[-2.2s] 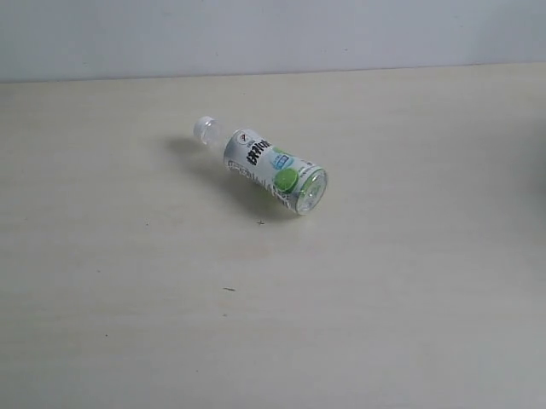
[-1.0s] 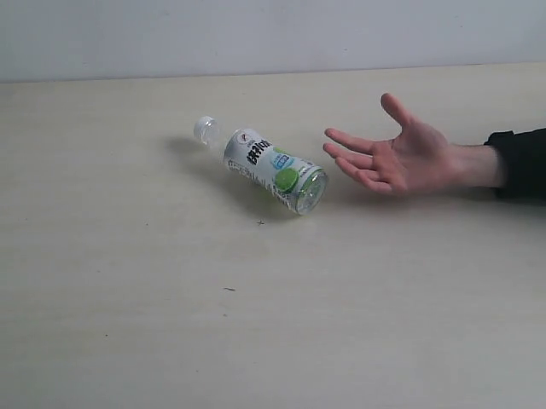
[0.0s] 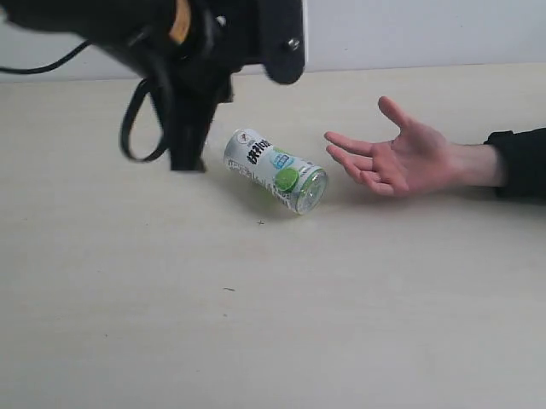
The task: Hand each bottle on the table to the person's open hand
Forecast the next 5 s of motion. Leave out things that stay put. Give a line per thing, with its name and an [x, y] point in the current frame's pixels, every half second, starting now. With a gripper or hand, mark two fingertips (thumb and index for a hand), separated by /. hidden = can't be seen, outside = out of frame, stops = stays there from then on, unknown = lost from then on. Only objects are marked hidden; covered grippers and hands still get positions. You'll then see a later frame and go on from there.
clear bottle with lime label: [263, 166] [263, 166] [263, 166] [263, 166] [258, 164] [280, 138] [336, 115] [427, 166] [412, 189] [408, 182] [438, 124]
person's hand: [382, 99]/[327, 135] [381, 100]/[329, 135] [382, 101]/[329, 135] [383, 101]/[330, 135] [383, 102]/[332, 137] [384, 104]/[334, 138] [385, 107]/[335, 141] [387, 114]/[334, 150] [392, 128]/[340, 157] [393, 127]/[340, 151] [393, 124]/[340, 141]
robot's left gripper: [232, 95]/[232, 96] [273, 104]/[273, 105] [288, 99]/[274, 126] [295, 130]/[268, 178] [294, 158]/[267, 202] [255, 126]/[228, 154] [375, 82]/[329, 115] [470, 147]/[417, 171] [451, 175]/[403, 195] [465, 166]/[394, 197] [482, 139]/[400, 174]

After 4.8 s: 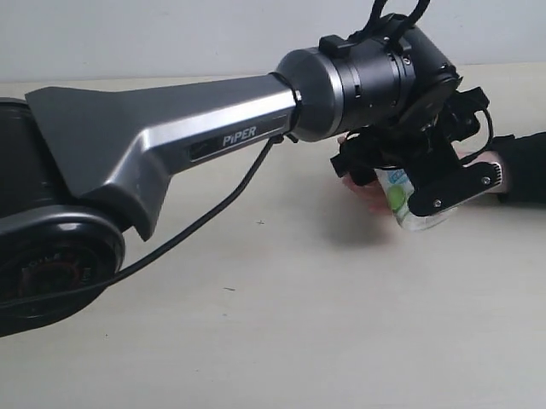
clear bottle with lime label: [404, 175] [490, 49] hidden hidden hidden hidden hidden hidden hidden hidden hidden
robot's left gripper: [467, 148]/[391, 179] [480, 89]/[405, 151] [415, 39]/[397, 133] [387, 120]/[387, 121] [150, 145]/[151, 146] outside outside outside outside outside outside

